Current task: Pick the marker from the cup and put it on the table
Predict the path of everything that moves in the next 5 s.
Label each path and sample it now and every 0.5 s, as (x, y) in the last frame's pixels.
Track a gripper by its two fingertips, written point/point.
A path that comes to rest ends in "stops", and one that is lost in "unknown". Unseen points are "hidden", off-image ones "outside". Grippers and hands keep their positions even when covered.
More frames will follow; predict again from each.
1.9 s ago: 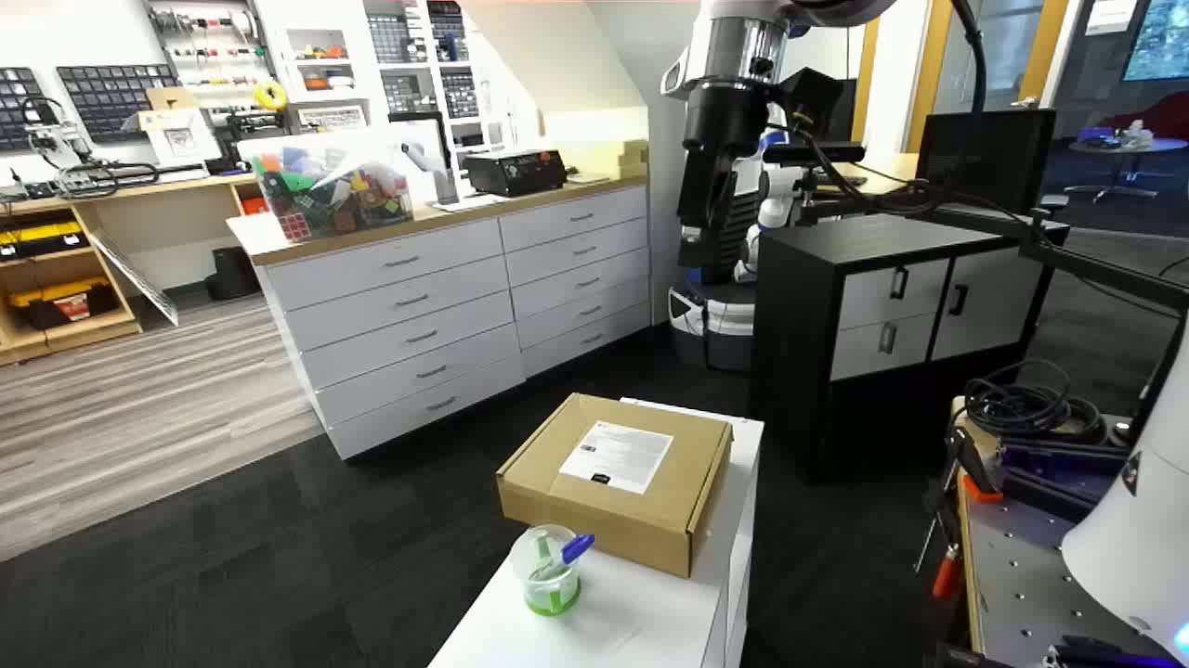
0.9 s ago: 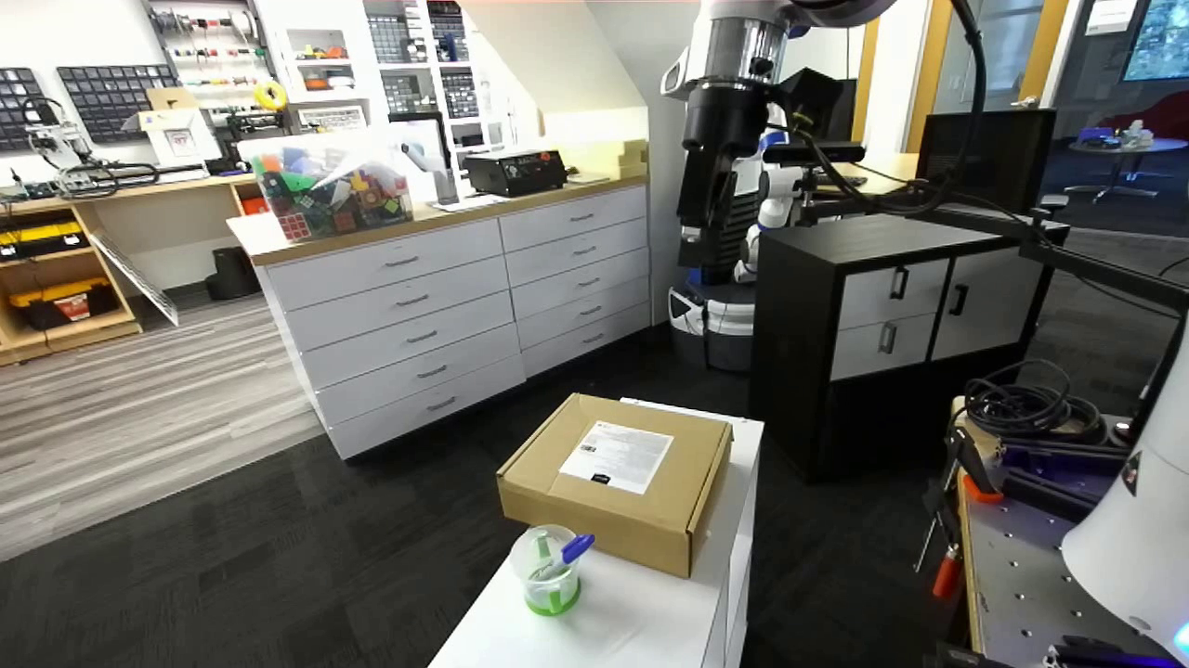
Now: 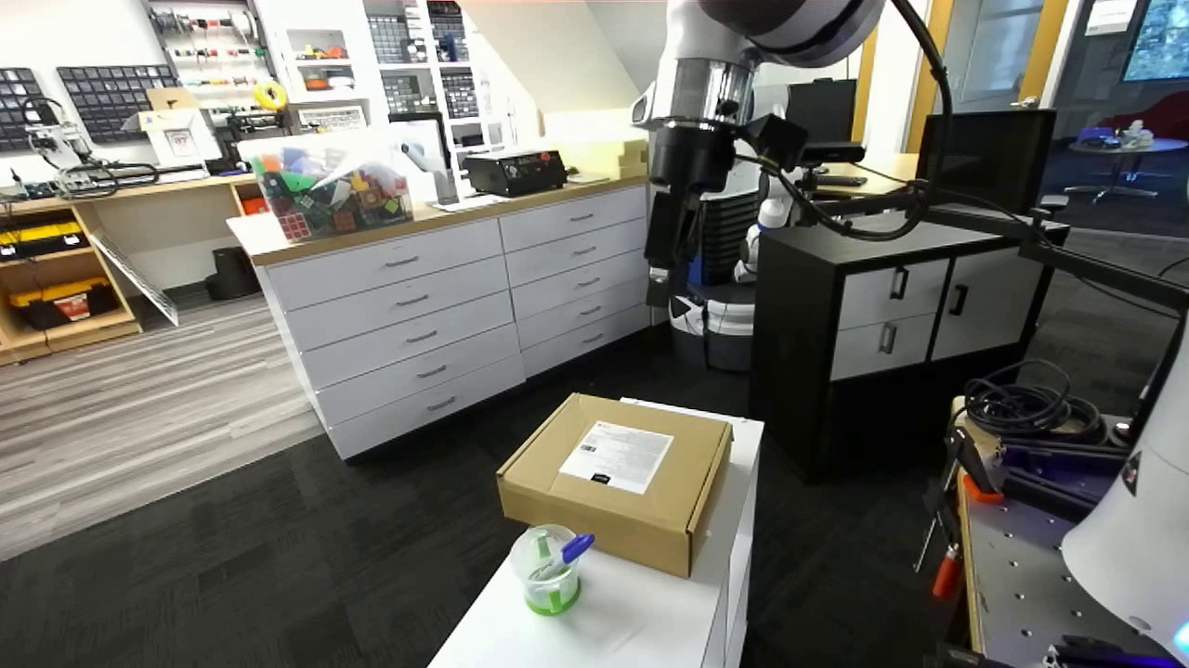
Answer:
gripper: (674, 293)/(658, 304) (649, 342)/(635, 362) (634, 372)/(620, 397) (635, 377)/(622, 403) (621, 407)/(610, 439) (607, 436)/(598, 473) (598, 477)/(590, 516) (592, 490)/(595, 533) (581, 484)/(591, 529) (581, 487)/(592, 532) (587, 501)/(607, 547)

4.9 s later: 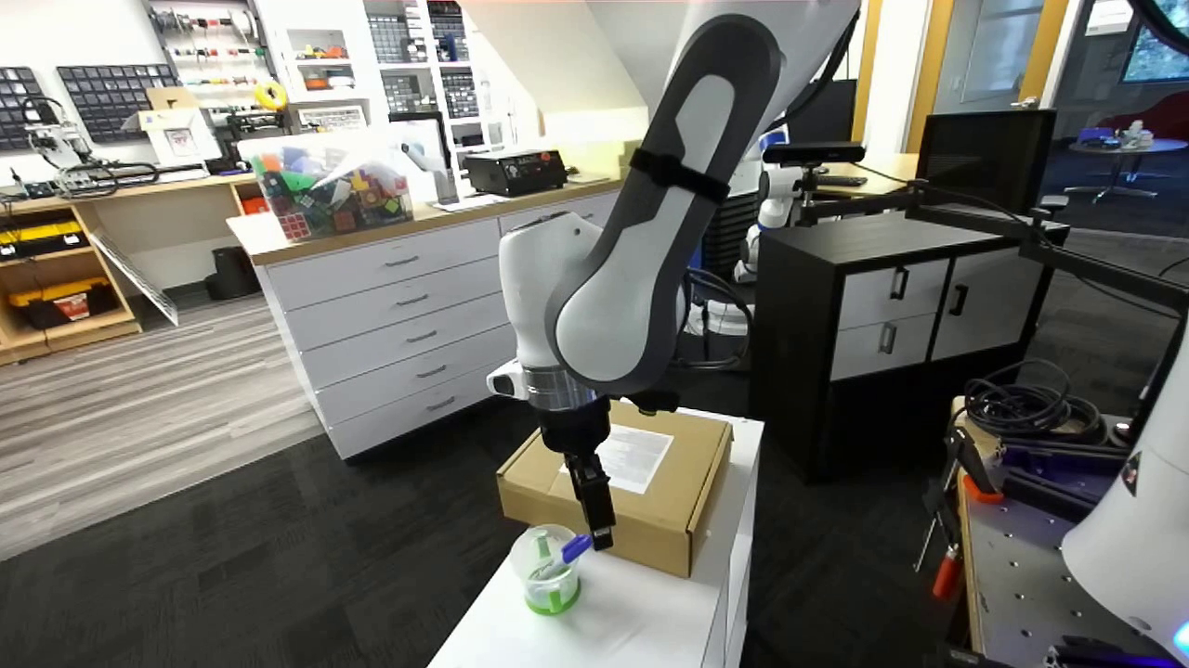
marker with blue cap: (563, 559) (563, 559) (563, 559) (563, 559) (561, 562) (552, 568) (554, 573) (549, 580) stops
gripper: (585, 496)/(602, 542) (588, 513)/(611, 560) (585, 526)/(609, 572) (581, 531)/(609, 577) (582, 543)/(597, 568) (587, 549)/(589, 552) (584, 541)/(593, 555) (566, 524)/(589, 560) (549, 519)/(576, 565) (564, 532)/(590, 580) (558, 540)/(583, 590)

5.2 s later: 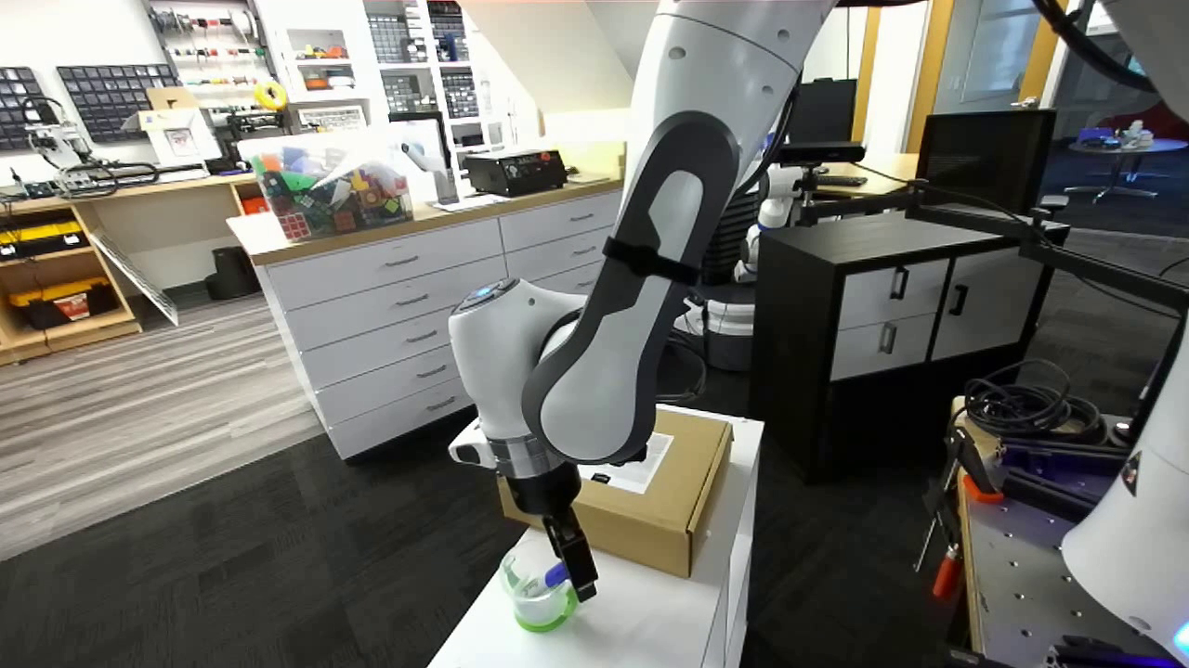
clear cup with green base: (539, 584) (539, 584) (539, 584) (540, 586) (541, 586) (541, 586) (551, 590) (563, 594) (574, 597) stops
gripper: (561, 541)/(585, 591) (567, 558)/(589, 609) (560, 571)/(578, 614) (560, 579)/(568, 599) (548, 562)/(562, 600) (537, 550)/(556, 601) (536, 565)/(556, 618) (534, 584)/(547, 617) (532, 590)/(537, 604) (533, 587)/(538, 600) (529, 562)/(533, 575)

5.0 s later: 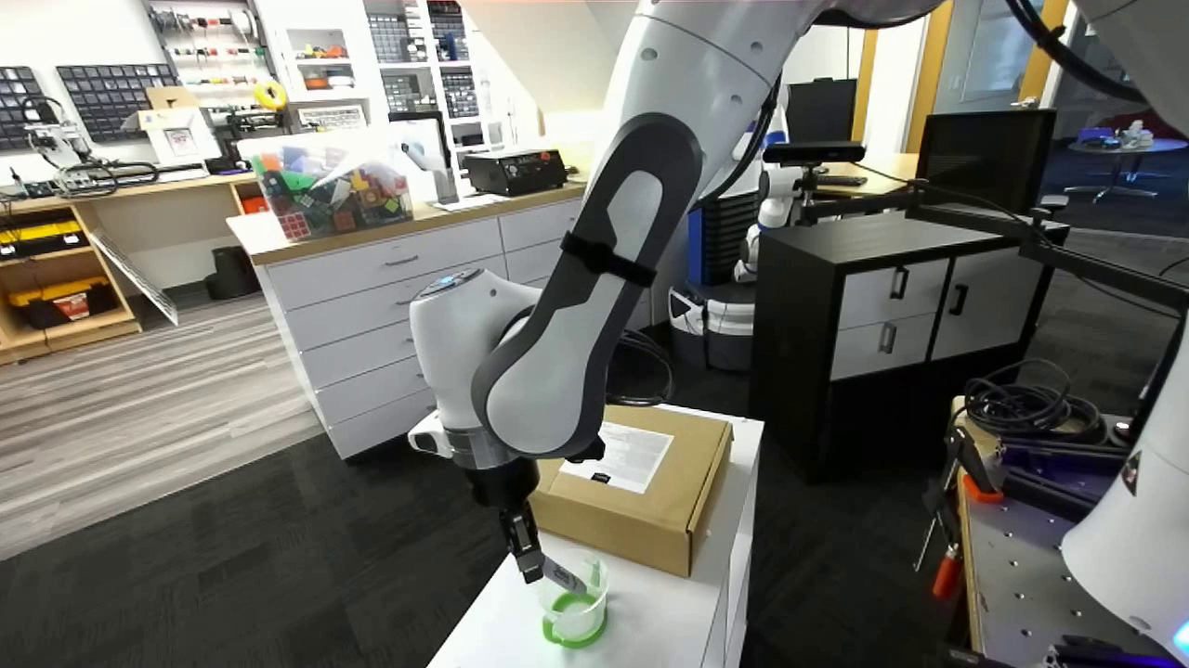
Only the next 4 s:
marker with blue cap: (557, 575) (547, 542) (526, 542) (534, 615) (529, 662) hidden hidden hidden hidden
gripper: (529, 562)/(533, 575) (517, 526)/(520, 539) (493, 527)/(495, 541) (495, 593)/(495, 610) outside outside outside outside outside

